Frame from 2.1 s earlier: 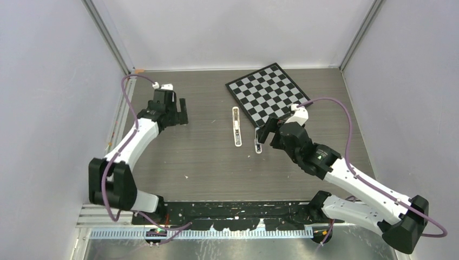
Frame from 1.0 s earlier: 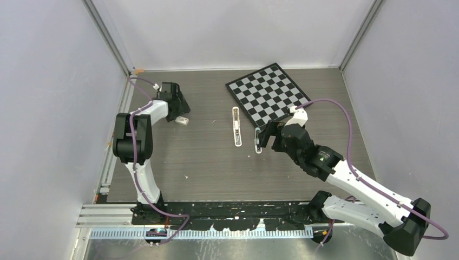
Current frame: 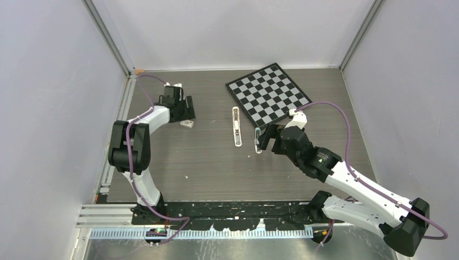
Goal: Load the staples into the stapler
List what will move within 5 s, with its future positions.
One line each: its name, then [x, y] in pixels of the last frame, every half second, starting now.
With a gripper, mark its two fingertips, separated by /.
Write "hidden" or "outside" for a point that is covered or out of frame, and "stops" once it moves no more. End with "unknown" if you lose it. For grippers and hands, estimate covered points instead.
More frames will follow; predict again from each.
small white staple box sleeve: [186, 124] [186, 124] [187, 124] [189, 125] [191, 126] hidden [229, 167] [238, 170] stops
robot's left gripper: [182, 119]/[195, 117] [180, 119]/[196, 122] [183, 122]/[197, 125] [186, 122]/[196, 125] [191, 126]/[201, 128] [211, 147]/[222, 151] [221, 163]/[232, 166] [231, 165]/[248, 164] [227, 151]/[239, 161] [237, 159]/[239, 176] [239, 164]/[239, 180]
robot's right gripper: [260, 138]/[280, 140] [261, 138]/[281, 140] [260, 138]/[281, 140] [260, 138]/[281, 140] [260, 136]/[280, 139] [269, 136]/[288, 141] [270, 137]/[289, 143] [270, 139]/[289, 145] [260, 144]/[279, 150] [260, 145]/[276, 152] [266, 144]/[282, 152]

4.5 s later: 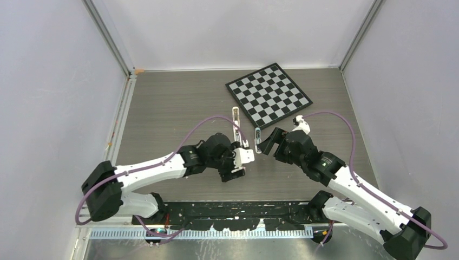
small white staple box sleeve: [238, 170] [238, 170] [238, 170] hidden hidden hidden hidden [240, 149] stops
robot's left gripper: [237, 159]/[239, 176] [239, 164]/[239, 180] [240, 162]/[240, 175] [241, 166]/[241, 176] [240, 167]/[240, 174] [236, 154]/[238, 160] [236, 148]/[238, 154] [239, 148]/[241, 154] stops
robot's right gripper: [260, 145]/[276, 152] [266, 144]/[282, 152] [269, 143]/[285, 151] [269, 143]/[285, 151] [270, 141]/[285, 150] [263, 142]/[276, 151] [251, 147]/[259, 153] [248, 147]/[256, 152] [247, 147]/[255, 153] [245, 148]/[253, 154] [242, 151]/[250, 155]

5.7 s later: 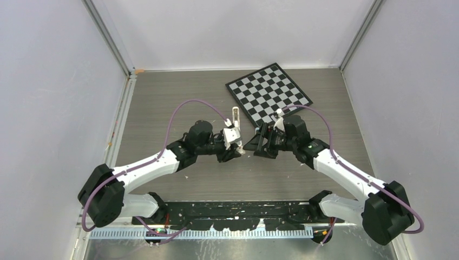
robot's left gripper: [239, 148]/[241, 154] [239, 150]/[241, 157] [238, 152]/[240, 158] [238, 151]/[240, 159] [231, 147]/[234, 161] [226, 148]/[230, 164] [228, 148]/[231, 163] [229, 151]/[231, 161] stops
robot's right gripper: [244, 148]/[253, 153] [239, 153]/[246, 156] [236, 153]/[240, 155] stops

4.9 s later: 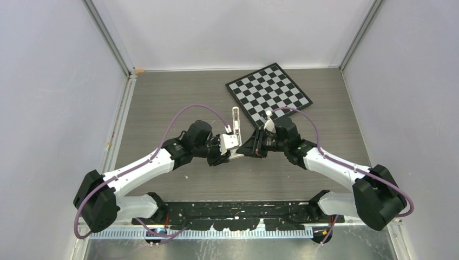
small white staple box sleeve: [237, 155] [237, 154] [239, 156] [239, 157] [240, 158] [241, 158] [243, 157] [251, 160] [256, 166] [262, 170] [263, 171]
grey tray of staples: hidden hidden [232, 157] [233, 158] [233, 159] [233, 158] [233, 158] [232, 157] [236, 163] [238, 167] [239, 168]
robot's left gripper: [228, 154]/[229, 160] [226, 154]/[227, 161] [224, 156]/[225, 162] [225, 158]/[226, 164] [226, 158]/[227, 164] [226, 158]/[227, 164] [227, 157]/[227, 163] [226, 157]/[227, 163] [229, 164]/[231, 169] [230, 169]/[232, 174] [230, 170]/[233, 176]
robot's right gripper: [237, 151]/[239, 153] [239, 152]/[242, 153] [248, 152]/[251, 154] [242, 150]/[250, 156] [239, 154]/[244, 157] [241, 153]/[243, 154] [244, 153]/[246, 154] [253, 157]/[256, 158] [258, 162]/[262, 163] [263, 166]/[268, 169] [267, 166]/[274, 170]

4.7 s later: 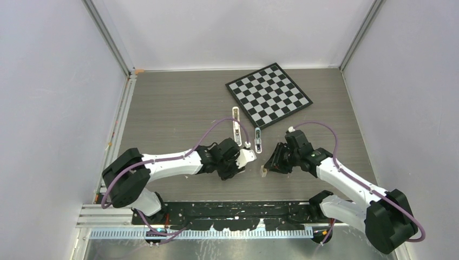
robot's left gripper: [230, 170]/[232, 176] [230, 170]/[233, 176] [229, 170]/[232, 178] [225, 153]/[235, 172] [211, 138]/[227, 152] [193, 132]/[212, 142] [179, 134]/[199, 142] [166, 131]/[186, 138] stops
robot's right gripper: [265, 166]/[270, 169] [267, 165]/[273, 168] [262, 163]/[272, 168] [259, 165]/[271, 170] [264, 168]/[274, 172] [270, 160]/[279, 163] [242, 166]/[247, 165] [234, 167]/[238, 166] [236, 168]/[239, 167] stops

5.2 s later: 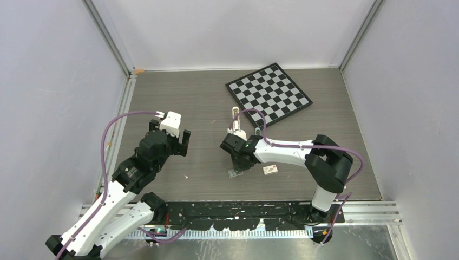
robot's left gripper: [166, 131]/[187, 137] [166, 131]/[187, 137] [167, 131]/[187, 137] [167, 131]/[188, 138] [170, 132]/[190, 139] [168, 131]/[189, 138] [168, 131]/[188, 138] [167, 131]/[188, 138] [167, 131]/[188, 138] [170, 133]/[190, 139] [183, 134]/[202, 141]

